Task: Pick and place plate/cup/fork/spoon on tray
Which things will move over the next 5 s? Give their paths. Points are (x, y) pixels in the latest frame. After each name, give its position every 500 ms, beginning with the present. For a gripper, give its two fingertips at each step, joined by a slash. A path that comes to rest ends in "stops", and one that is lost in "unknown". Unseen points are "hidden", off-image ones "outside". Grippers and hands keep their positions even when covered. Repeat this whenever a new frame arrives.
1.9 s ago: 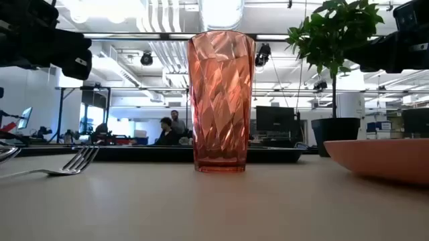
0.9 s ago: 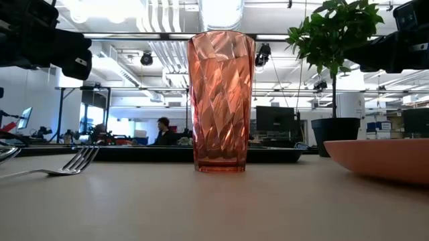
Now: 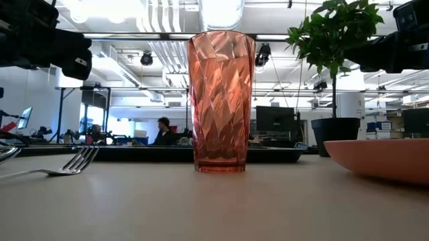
robot's left gripper: (89, 48)/(84, 45) (89, 48)/(84, 45) (89, 48)/(84, 45) (89, 48)/(84, 45) outside outside (96, 36)/(96, 34) outside outside outside outside
robot's right gripper: (336, 51)/(336, 51) (336, 50)/(336, 50) (333, 52)/(333, 52) (334, 28)/(334, 28) (337, 19)/(337, 19) (337, 19)/(337, 19) (337, 18)/(337, 19) outside outside outside outside

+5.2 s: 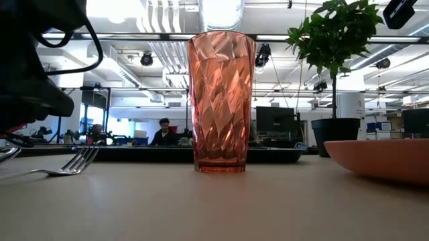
metal spoon: (5, 157) (9, 159) (37, 134) (97, 105) (130, 115) (130, 136) (132, 144) (132, 145) hidden hidden hidden
robot's left gripper: outside outside (37, 141)/(37, 141) (96, 99)/(96, 99) (128, 118)/(128, 118) (123, 146)/(123, 146) (130, 150)/(130, 150) (130, 147)/(131, 147) (132, 138)/(137, 137) (119, 113)/(123, 111) (56, 90)/(56, 90)

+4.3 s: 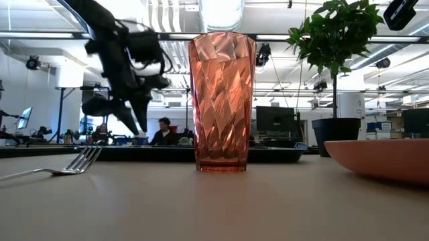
metal fork: (56, 167) (56, 167) (56, 167) (56, 167) (56, 167) (56, 167) (41, 167) (47, 156) (91, 129) (126, 108) (134, 126)
robot's left gripper: (135, 128)/(140, 126) (83, 96)/(84, 96) (15, 79)/(15, 79) outside/(17, 105) outside/(40, 138) outside/(34, 163) outside/(7, 188) outside (79, 96)/(79, 96) (126, 106)/(126, 106) (125, 130)/(125, 130)

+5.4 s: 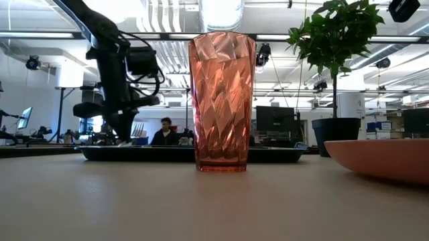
robot's left gripper: (126, 138)/(126, 138) (124, 144)/(124, 144) (122, 149)/(122, 149) (124, 148)/(128, 147) (140, 122)/(143, 119) (139, 35)/(140, 30) outside outside outside outside outside
robot's right gripper: outside outside outside outside outside (368, 16)/(367, 24) (406, 43)/(408, 57) (425, 113)/(422, 121) (413, 109)/(408, 117) (364, 100)/(362, 106) (374, 115)/(370, 121)

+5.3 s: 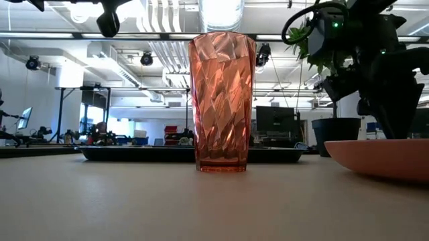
salmon pink plate: (409, 159) (409, 159) (394, 159) (355, 126) (316, 92) (256, 109) (201, 108) (190, 116) (198, 129) (199, 135) (200, 139)
robot's right gripper: (376, 121)/(372, 126) (384, 141)/(381, 145) (377, 137)/(376, 137) (352, 75)/(352, 75) (317, 56)/(317, 56) (263, 68)/(263, 68) (222, 77)/(222, 77) (223, 91)/(223, 91) (229, 103)/(229, 103) (228, 117)/(228, 117) (229, 124)/(229, 124)

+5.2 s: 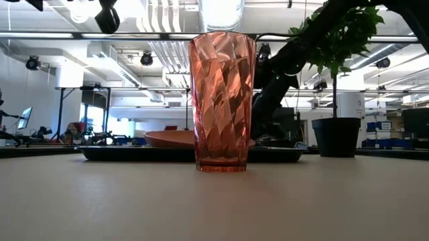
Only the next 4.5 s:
salmon pink plate: (200, 140) (197, 142) (193, 144) stops
translucent pink cup: (221, 100) (221, 100) (221, 100) (221, 100) (221, 100) (221, 100) (221, 100) (221, 100) (221, 100) (236, 94)
robot's right gripper: (229, 125)/(229, 125) (225, 123)/(226, 123) (224, 120)/(226, 122) (227, 106)/(229, 108) (253, 52)/(254, 56) (259, 27)/(259, 33) (255, 22)/(256, 34) (235, 14)/(237, 30) (229, 33)/(231, 48) (229, 57)/(229, 58)

